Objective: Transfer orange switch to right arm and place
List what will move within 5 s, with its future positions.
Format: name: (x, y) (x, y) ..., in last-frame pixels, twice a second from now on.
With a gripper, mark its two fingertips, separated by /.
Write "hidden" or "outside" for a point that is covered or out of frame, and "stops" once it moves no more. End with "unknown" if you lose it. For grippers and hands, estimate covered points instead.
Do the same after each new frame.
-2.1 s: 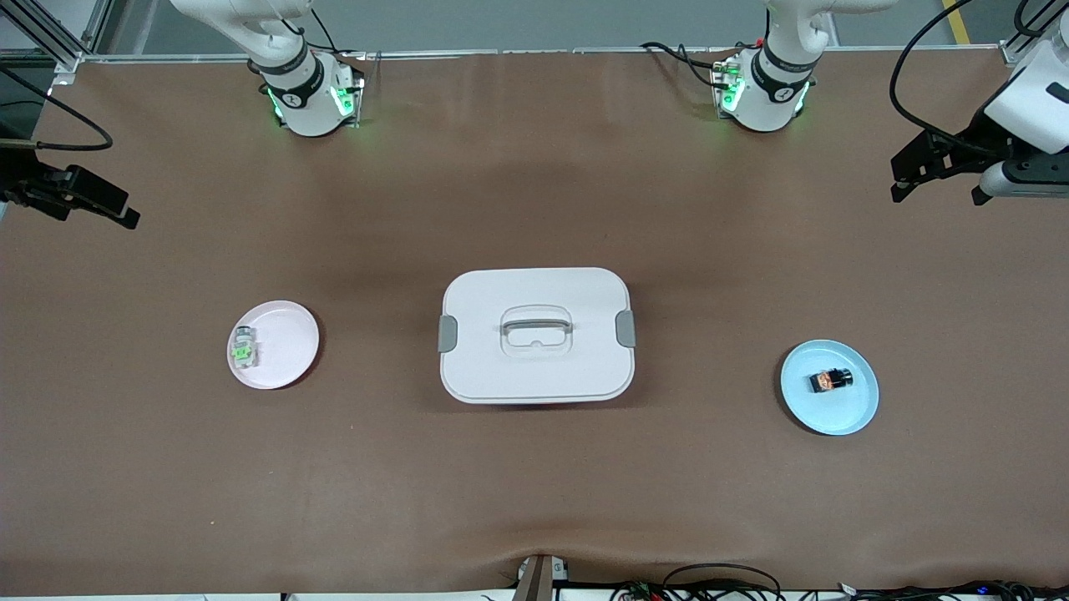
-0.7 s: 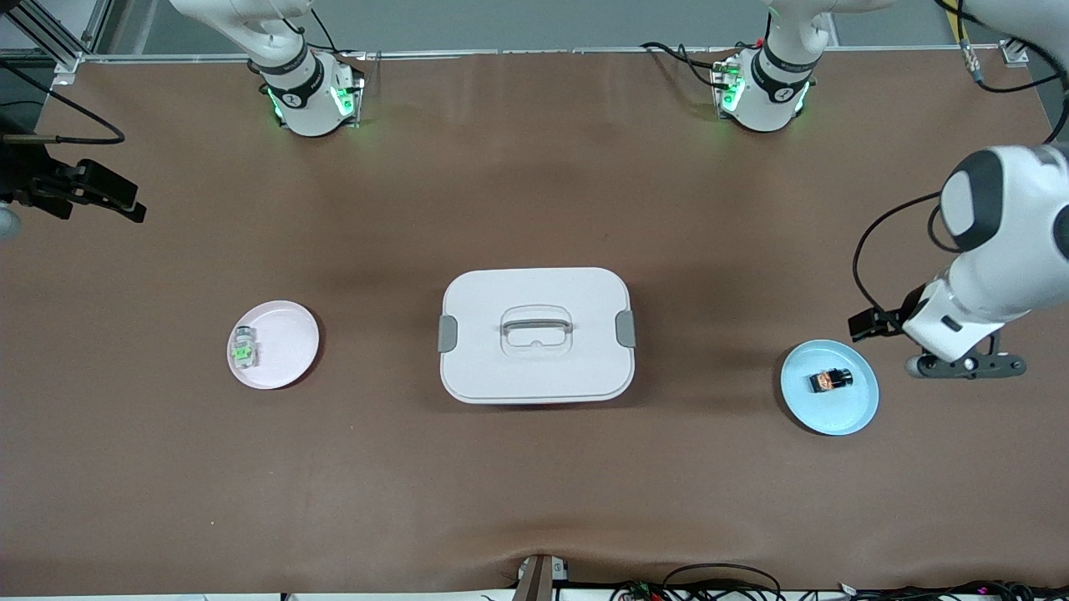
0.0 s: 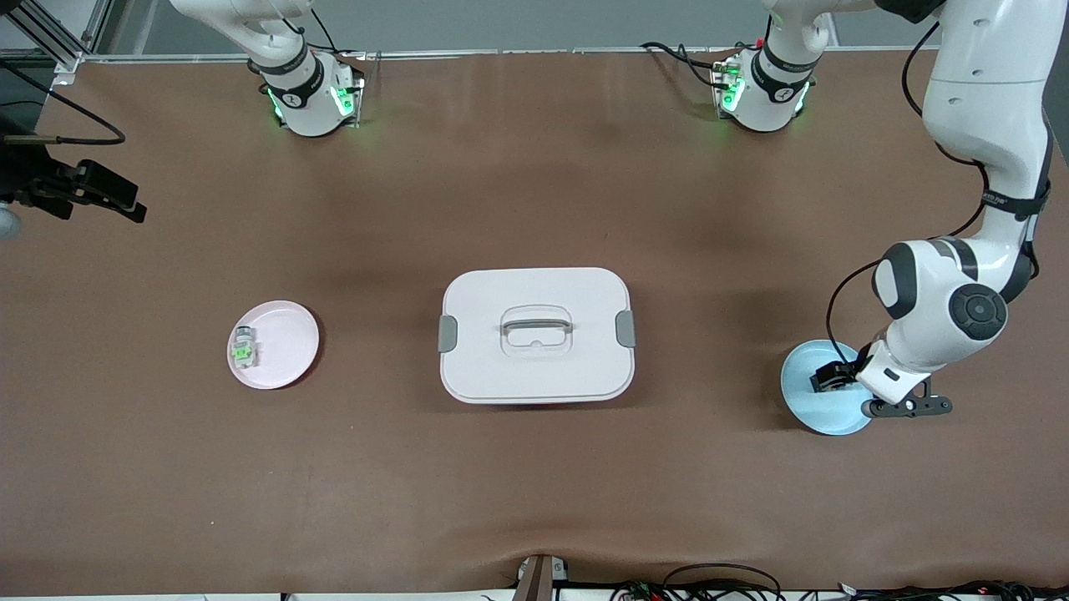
orange and black switch: (830, 381) (830, 381) (830, 381) (831, 379) (829, 368) (795, 337) (695, 311) (626, 308) (558, 306) (517, 297) (492, 282)
robot's left gripper: (826, 384)/(872, 381) (820, 386)/(865, 382) (815, 384)/(858, 381) (817, 385)/(850, 382) (819, 375)/(854, 373) (785, 342)/(819, 339) (686, 324)/(716, 306) (584, 319)/(608, 289) (535, 318)/(551, 282) (510, 309)/(522, 272) (474, 296)/(488, 261)
robot's right gripper: (73, 213)/(142, 216) (73, 213)/(142, 216) (73, 213)/(142, 216) (72, 213)/(141, 216) (70, 213)/(139, 217) (67, 214)/(135, 218) (63, 214)/(132, 218) (81, 213)/(148, 215) (161, 224)/(212, 222) (244, 219)/(283, 214) (359, 227)/(399, 219)

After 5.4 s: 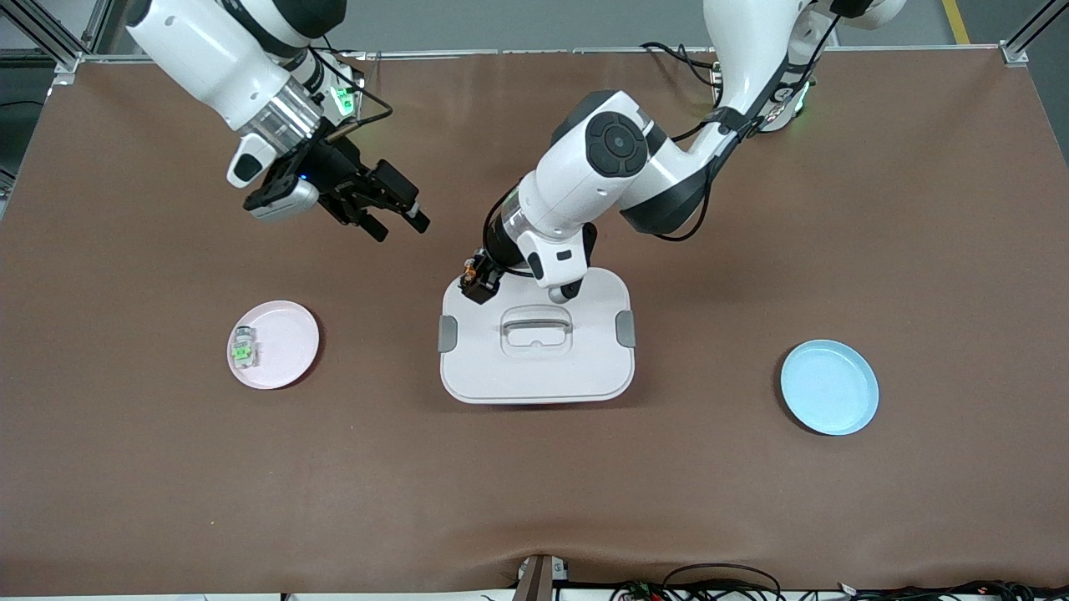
robot's left gripper: (468, 292)/(483, 258) (459, 283)/(475, 250) (457, 283)/(474, 249) (457, 283)/(473, 250) (454, 282)/(470, 249) (454, 285)/(470, 251) (454, 285)/(470, 251) (454, 285)/(470, 252) (455, 287)/(471, 253) (485, 299)/(506, 252) (616, 342)/(641, 294)
robot's right gripper: (386, 238)/(425, 230) (413, 257)/(450, 247) (426, 272)/(464, 262) (432, 269)/(470, 258) (435, 268)/(469, 254) (443, 266)/(476, 250) (449, 269)/(482, 254) (466, 272)/(478, 266) (467, 273)/(479, 268) (473, 272)/(486, 267) (470, 267)/(485, 259)

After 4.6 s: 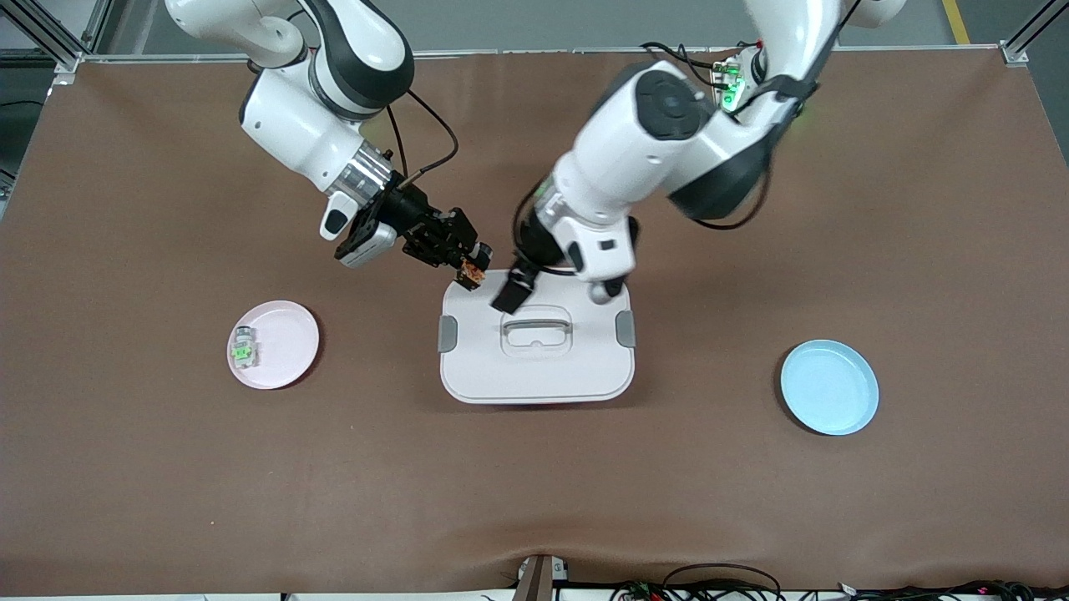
orange and black switch: (473, 269) (464, 269) (426, 276) (364, 288) (305, 300) (268, 308) (261, 320) (273, 330) (283, 334) stops
robot's left gripper: (496, 305)/(517, 257) (631, 345)/(656, 296) (769, 346)/(805, 299) (850, 322)/(906, 290) (893, 282)/(962, 266) (900, 231)/(973, 225) (897, 210)/(970, 206) (892, 186)/(963, 183) (890, 184)/(961, 184) (898, 187)/(969, 187) (897, 190)/(967, 190)
robot's right gripper: (474, 272)/(487, 266) (467, 268)/(481, 260) (418, 279)/(434, 268) (359, 290)/(373, 276) (284, 305)/(296, 290) (233, 316)/(243, 299) (246, 327)/(253, 311) (268, 340)/(274, 325) (280, 343)/(285, 329) (279, 345)/(286, 329) (274, 356)/(291, 318)

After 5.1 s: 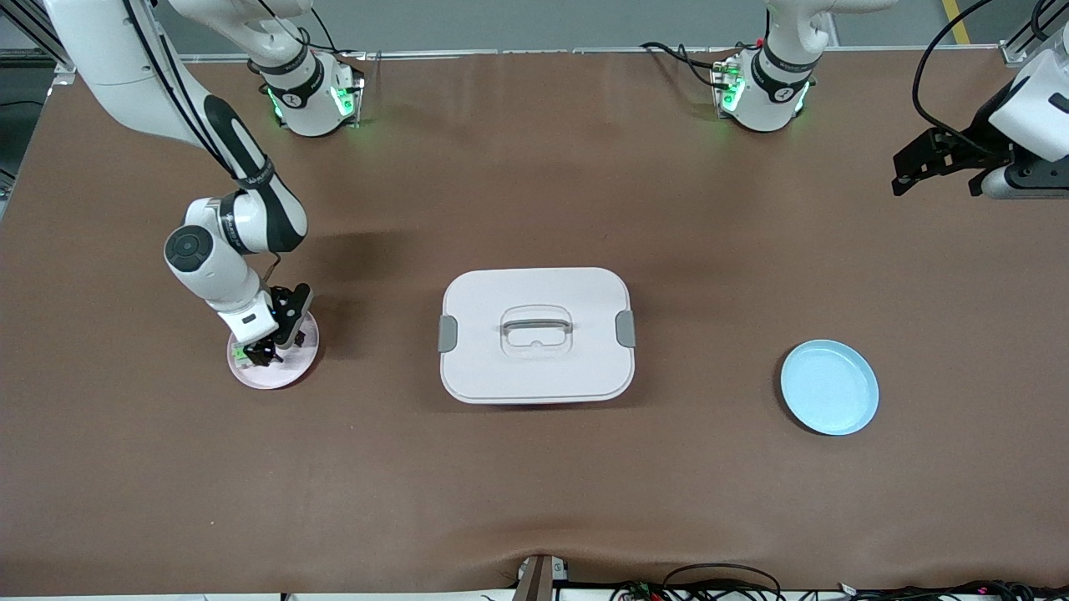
robot's right gripper: (274, 358)/(291, 320) (268, 363)/(285, 323) (251, 352)/(268, 308) (216, 343)/(240, 296) (176, 345)/(213, 298) (150, 319)/(198, 278) (158, 303)/(214, 276) (124, 273)/(187, 267) (65, 272)/(135, 271) (39, 263)/(111, 265) (43, 252)/(113, 253)

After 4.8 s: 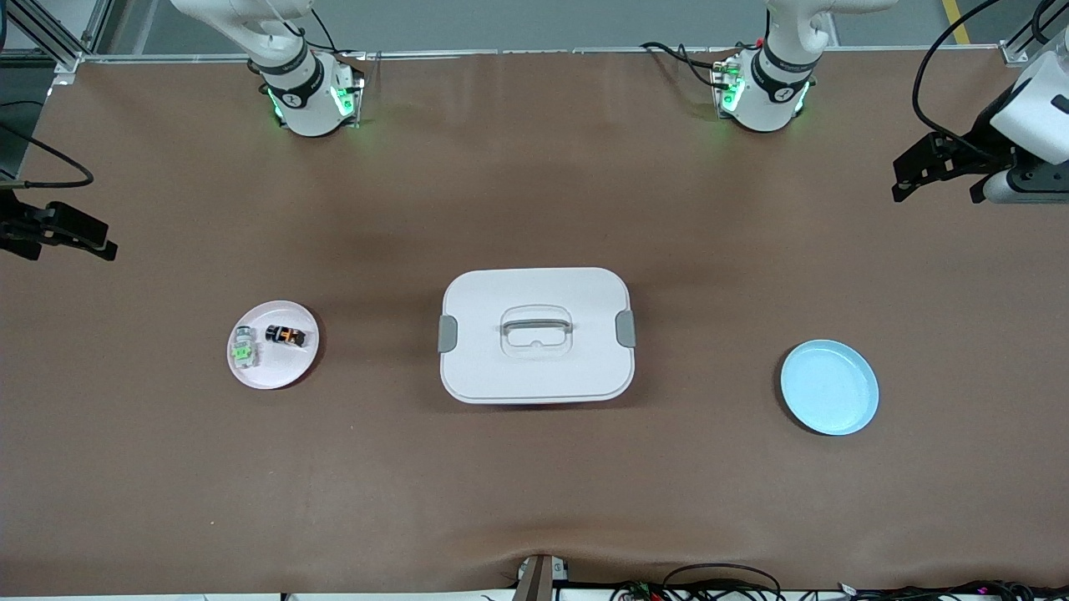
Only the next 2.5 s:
robot's right gripper: (41, 254)/(112, 254) (48, 242)/(117, 247) (59, 221)/(126, 226) (55, 208)/(123, 212) (63, 202)/(129, 207) (71, 194)/(135, 199)

